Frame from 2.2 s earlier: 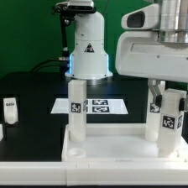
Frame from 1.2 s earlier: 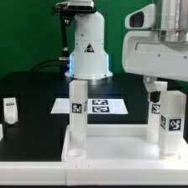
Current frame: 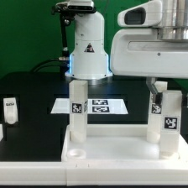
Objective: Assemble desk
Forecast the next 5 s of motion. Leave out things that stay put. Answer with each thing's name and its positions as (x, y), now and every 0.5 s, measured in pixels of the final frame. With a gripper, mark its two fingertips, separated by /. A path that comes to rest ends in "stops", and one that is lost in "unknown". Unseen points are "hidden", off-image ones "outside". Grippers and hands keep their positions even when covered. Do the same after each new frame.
gripper: (158, 103)/(186, 106) (169, 103)/(182, 107) (173, 103)/(179, 108) (162, 103)/outside (159, 104)/outside (167, 105)/(186, 107) (171, 105)/(176, 109) (167, 105)/(178, 109) (156, 106)/outside (151, 107)/outside (159, 106)/(176, 108)

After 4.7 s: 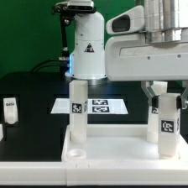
white table leg: (169, 126) (171, 127) (172, 127) stops
gripper: (159, 107)/(179, 107) (161, 105)/(173, 109) (168, 105)/(170, 110) (165, 105)/outside (157, 108)/outside (162, 110)/(186, 111) (169, 108)/(178, 112) (172, 109)/(175, 114) (167, 108)/outside (159, 109)/outside (166, 110)/(186, 111)

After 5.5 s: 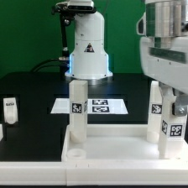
white table leg: (172, 128) (171, 128) (167, 128) stops
white square tabletop: (124, 145) (122, 144) (118, 143) stops
gripper: (168, 108)/(179, 113) (172, 108)/(173, 114) (166, 101)/(168, 109) (148, 82)/(151, 86) (126, 74)/(136, 75) (96, 67)/(115, 64) (46, 71)/(77, 68) (35, 72)/(70, 69) (4, 82)/(37, 79) outside/(30, 82) outside/(22, 107)

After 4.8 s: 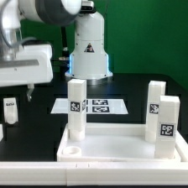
white table leg: (11, 110) (11, 110) (12, 110) (17, 110) (24, 109) (30, 108) (38, 106) (41, 106) (42, 108) (38, 109) (36, 112)
gripper: outside/(23, 98) outside/(23, 107) (2, 115)/(28, 112) (9, 114)/(21, 112) (26, 112)/(37, 110) (42, 110)/(48, 106) (43, 109)/(45, 104) (51, 107)/(48, 102) (53, 107)/(46, 102) (50, 107)/(39, 100) (40, 106)/(41, 92)

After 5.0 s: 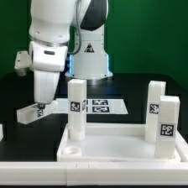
white table leg: (36, 112) (36, 112) (36, 112) (36, 112) (36, 112) (36, 112) (36, 112) (35, 106) (33, 98) (32, 89) (27, 83)
gripper: (40, 106)/(41, 92) (34, 107)/(40, 94) (14, 101)/(39, 93) (13, 99)/(41, 97) (15, 101)/(39, 106) (19, 100)/(40, 105) (21, 98)/(41, 103) (22, 104)/(39, 112) (25, 106)/(36, 111) (23, 88)/(32, 90) (23, 85)/(32, 86)

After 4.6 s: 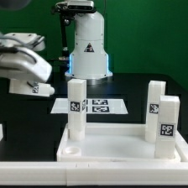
white table leg: (31, 88) (26, 82) (27, 76) (48, 71) (53, 81) (57, 91) (67, 100) (76, 109) (73, 117) (73, 121) (76, 121)
gripper: (21, 84)/(30, 86) (21, 78)/(31, 78) (12, 71)/(24, 70) (38, 57)/(54, 56) (49, 64)/(65, 64) (52, 77)/(69, 78) (61, 87)/(77, 87) (68, 96)/(84, 97) (66, 105)/(82, 106) (67, 109)/(83, 110) (57, 97)/(93, 99)

